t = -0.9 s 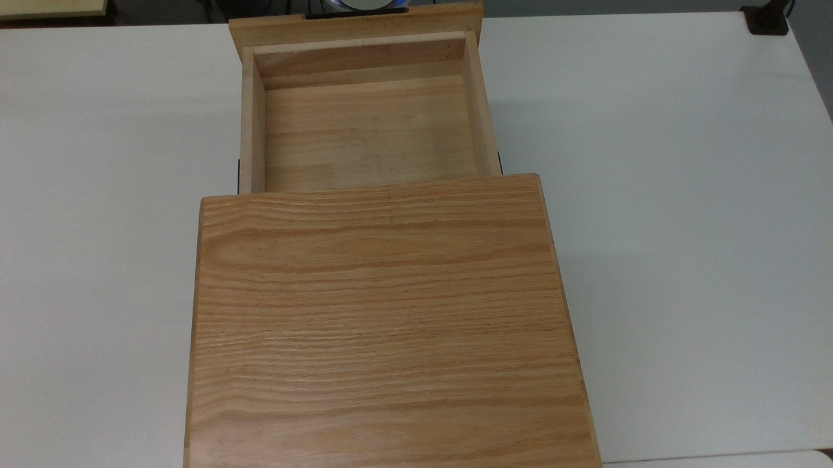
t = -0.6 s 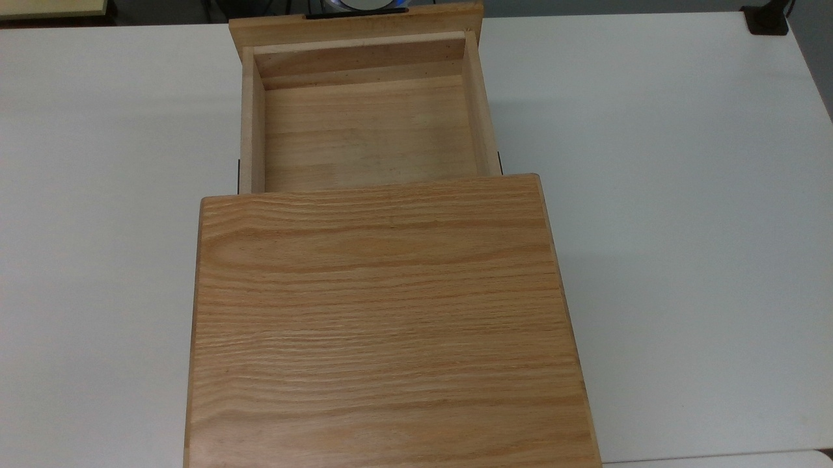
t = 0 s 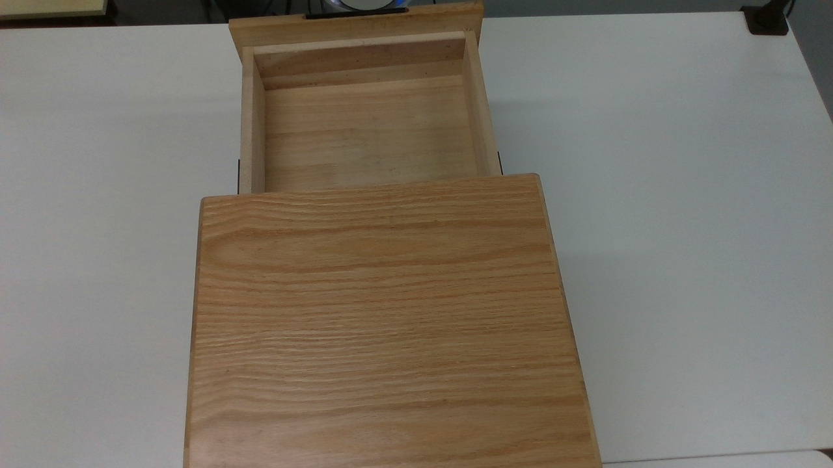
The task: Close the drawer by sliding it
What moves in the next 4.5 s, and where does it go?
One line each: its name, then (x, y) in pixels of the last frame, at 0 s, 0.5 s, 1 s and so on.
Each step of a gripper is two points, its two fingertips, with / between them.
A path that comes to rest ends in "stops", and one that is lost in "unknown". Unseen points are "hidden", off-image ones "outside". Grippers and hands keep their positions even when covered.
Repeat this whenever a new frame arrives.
wooden drawer with black handle: (368, 147) (368, 147) (368, 147) (368, 148) (370, 168) (375, 226) (381, 300) (385, 346) stops
black two-finger gripper: outside outside outside outside (370, 45)/(376, 45) (375, 91)/(382, 91) (377, 161)/(384, 161) (376, 202)/(382, 202) (371, 181)/(379, 181) (331, 52)/(354, 52)

